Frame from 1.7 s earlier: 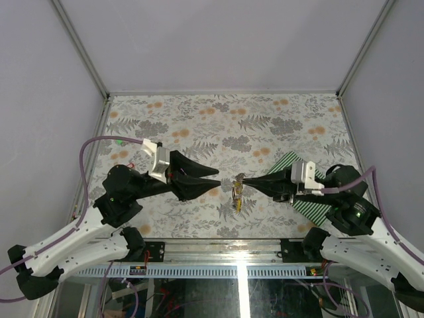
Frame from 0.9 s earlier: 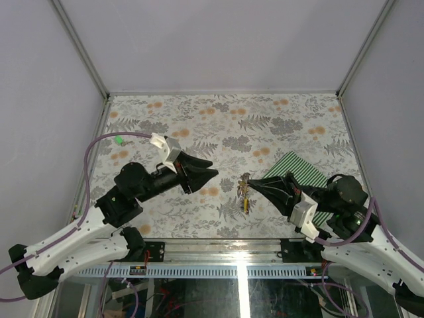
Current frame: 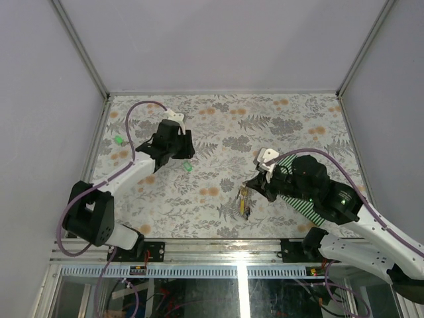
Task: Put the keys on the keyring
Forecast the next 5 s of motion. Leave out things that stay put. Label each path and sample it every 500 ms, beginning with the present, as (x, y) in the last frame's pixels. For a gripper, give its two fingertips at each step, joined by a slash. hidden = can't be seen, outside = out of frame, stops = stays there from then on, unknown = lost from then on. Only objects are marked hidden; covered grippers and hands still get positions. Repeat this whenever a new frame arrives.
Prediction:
keyring with tagged keys: (244, 200) (241, 203) (237, 205) (237, 205) (238, 206) (237, 206) (237, 206) (241, 202) (237, 204) (228, 207) (223, 201)
key with green tag: (187, 166) (187, 166) (187, 166) (188, 166) (189, 166) (188, 166) (187, 163) (197, 156) hidden (210, 171) (213, 176)
robot's left gripper: (185, 151)/(193, 151) (182, 154)/(187, 155) (181, 156)/(187, 157) (181, 160)/(186, 161) (182, 159)/(186, 160) (183, 159)/(185, 160) (184, 158)/(184, 158) (195, 146)/(195, 146) (208, 152)/(208, 152) (210, 164)/(210, 164) (212, 172)/(212, 172)
robot's right gripper: (247, 184)/(247, 184) (243, 190)/(243, 190) (243, 191)/(243, 191) (241, 192)/(241, 192) (241, 193)/(241, 193) (241, 193)/(241, 193) (242, 192)/(242, 192) (245, 187)/(245, 187) (239, 192)/(239, 192) (230, 194)/(230, 194) (226, 187)/(226, 187)

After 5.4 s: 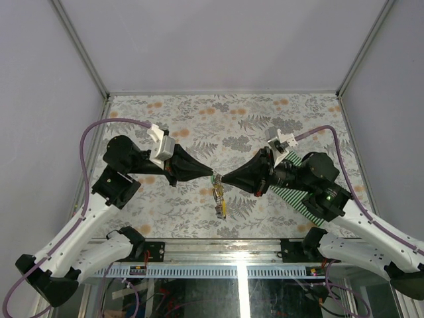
keyring with tagged keys: (219, 195) (219, 193) (217, 193) (217, 192) (220, 187) (223, 186) (223, 188) (221, 191) (216, 192) (221, 191) (218, 187)
robot's right gripper: (222, 178)/(222, 178) (220, 175)/(220, 175) (220, 174)/(220, 174) (220, 171)/(220, 171) (223, 168)/(223, 168) (225, 168)/(225, 168) (223, 174)/(223, 174) (222, 174)/(222, 174) (222, 173)/(222, 173) (221, 170)/(221, 170) (223, 168)/(223, 168)

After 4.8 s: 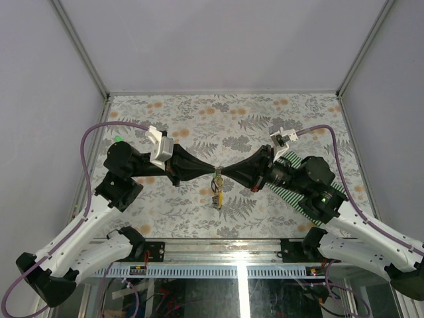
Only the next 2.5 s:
keyring with tagged keys: (217, 188) (220, 186) (222, 184) (224, 182) stops
robot's right gripper: (222, 169)/(222, 169) (224, 166)/(224, 166) (225, 164)/(225, 164) (226, 161)/(226, 161) stops

